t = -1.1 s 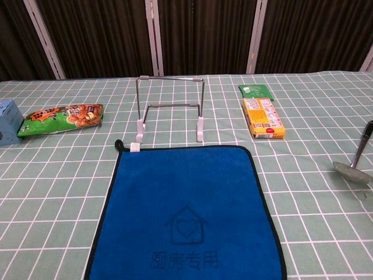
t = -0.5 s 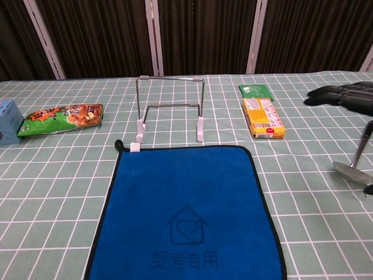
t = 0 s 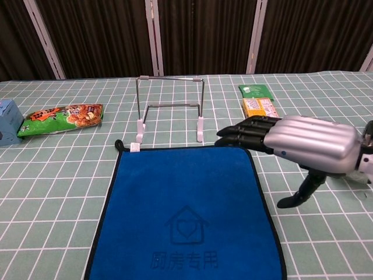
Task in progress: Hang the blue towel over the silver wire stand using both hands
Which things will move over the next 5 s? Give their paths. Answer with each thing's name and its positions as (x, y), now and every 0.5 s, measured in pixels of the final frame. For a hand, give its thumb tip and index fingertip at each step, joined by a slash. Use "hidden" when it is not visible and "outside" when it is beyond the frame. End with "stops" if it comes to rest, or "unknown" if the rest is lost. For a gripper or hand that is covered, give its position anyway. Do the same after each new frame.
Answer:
blue towel: (186, 215) (186, 215) (186, 215) (185, 215) (183, 215) (180, 215) (178, 215) (176, 214) (176, 213) (176, 212) (180, 211)
left robot hand: outside outside outside outside outside outside outside (60, 184)/(93, 150) (76, 191)/(108, 160) (101, 203)/(132, 178) (120, 202)/(140, 190)
right robot hand: (278, 205)/(215, 143) (262, 207)/(198, 159) (266, 206)/(203, 162) (266, 205)/(202, 163) (252, 201)/(190, 160) (243, 192)/(206, 166) (240, 188)/(231, 181) (238, 181)/(228, 175) (240, 175)/(229, 169) (241, 171)/(231, 164) (244, 169)/(233, 163)

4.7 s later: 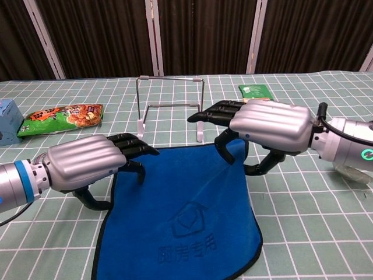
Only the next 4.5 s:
blue towel: (178, 212) (181, 206) (180, 183) (175, 140) (165, 82) (161, 61) (163, 73) (166, 94) (165, 105) (163, 108)
left robot hand: (111, 205)/(140, 183) (122, 193)/(138, 186) (117, 157)/(129, 151) (111, 103)/(121, 97) (105, 44)/(114, 34) (103, 27)/(112, 12) (105, 46)/(113, 31) (105, 70)/(114, 57) (104, 90)/(118, 50) (83, 93)/(98, 31)
right robot hand: (242, 169)/(232, 163) (244, 164)/(234, 157) (245, 135)/(234, 127) (239, 88)/(227, 78) (225, 32)/(215, 21) (221, 18)/(211, 7) (223, 38)/(214, 28) (226, 63)/(218, 53) (228, 82)/(208, 45) (248, 85)/(220, 24)

